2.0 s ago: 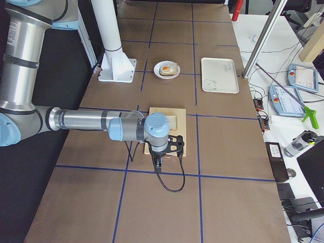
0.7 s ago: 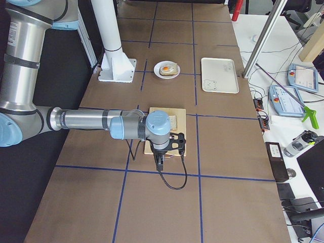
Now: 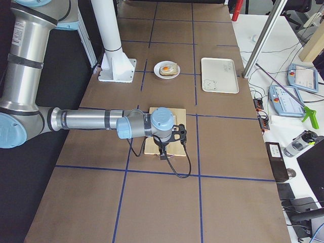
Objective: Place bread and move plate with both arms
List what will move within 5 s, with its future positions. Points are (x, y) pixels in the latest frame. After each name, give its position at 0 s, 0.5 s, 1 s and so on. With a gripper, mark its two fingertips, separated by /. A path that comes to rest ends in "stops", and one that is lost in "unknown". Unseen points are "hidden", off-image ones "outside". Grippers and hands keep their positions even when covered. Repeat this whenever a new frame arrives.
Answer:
plain bread slice: (170, 123) (170, 123) (170, 123) (170, 123) (170, 123) (170, 123) (170, 122) (170, 122) (170, 122) (169, 117) (169, 114)
robot's right gripper: (161, 139)/(163, 156) (163, 127)/(164, 142) (166, 120)/(167, 132) (168, 119)/(167, 130) (167, 122)/(167, 129) (166, 124)/(166, 131) (165, 126)/(165, 132) (165, 128)/(165, 129) (165, 127)/(165, 127) (165, 123)/(165, 124) (167, 114)/(167, 115)

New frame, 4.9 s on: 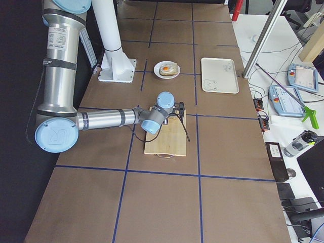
plain bread slice: (169, 114) hidden hidden hidden hidden hidden (169, 69) stops
robot's left gripper: outside outside outside outside outside outside outside outside outside outside (178, 8)/(178, 9)
robot's right gripper: (166, 117)/(166, 118) (171, 98)/(171, 99) (174, 73)/(174, 73) (169, 62)/(169, 63) (167, 65)/(167, 65) (167, 66)/(167, 66) (167, 68)/(167, 68) (166, 69)/(166, 70) (168, 66)/(167, 73) (177, 67)/(175, 79) (185, 73)/(183, 86)

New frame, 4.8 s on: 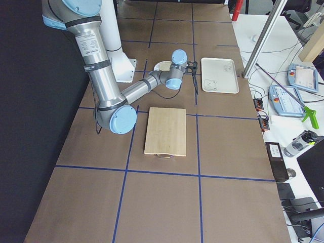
robot's left gripper: (178, 0)/(178, 2) (179, 17)/(180, 17) (177, 33)/(178, 33) (173, 47)/(175, 45) (172, 55)/(173, 53) (167, 60)/(168, 58) (167, 61)/(167, 59) (167, 62)/(167, 61) (166, 64)/(167, 63) stops
robot's right gripper: (182, 69)/(180, 81) (187, 80)/(186, 93) (189, 88)/(187, 102) (188, 98)/(187, 112) (191, 107)/(191, 121) stops

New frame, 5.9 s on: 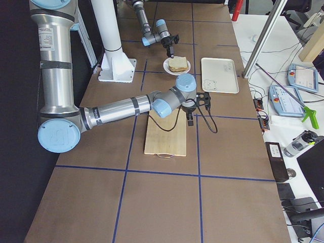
plain bread slice: (178, 63) (200, 63) (209, 65) (216, 67) (221, 69) stops
white round plate: (177, 66) (198, 66) (207, 68) (215, 70) (220, 71) stops
bread slice with fried egg: (178, 65) (199, 66) (209, 68) (216, 70) (221, 71) stops
robot's left gripper: (174, 61)/(174, 60) (192, 60)/(192, 60) (207, 65)/(208, 65) (211, 67)/(211, 67) (210, 68)/(211, 68) (209, 68)/(213, 66) (207, 64)/(210, 62) (202, 53)/(206, 52) (198, 33)/(200, 36) (193, 10)/(192, 14) outside
robot's right gripper: (190, 109)/(191, 124) (188, 111)/(189, 125) (186, 112)/(186, 126) (184, 112)/(185, 126) (184, 112)/(185, 126) (184, 112)/(185, 127) (184, 112)/(185, 127) (184, 112)/(185, 127) (183, 118)/(185, 132) (180, 130)/(182, 145) (175, 136)/(177, 153)

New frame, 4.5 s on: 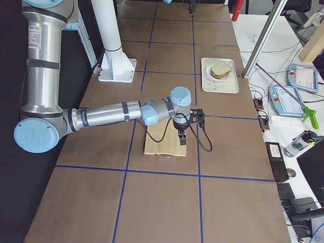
robot's left gripper: (193, 11)/(192, 15) outside outside outside outside outside outside outside outside stops
robot's right gripper: (180, 129)/(182, 144) (175, 136)/(177, 153) (173, 140)/(175, 157) (167, 147)/(169, 163) (166, 151)/(167, 168) (165, 149)/(166, 166) (166, 149)/(166, 166) (167, 150)/(168, 167) stops

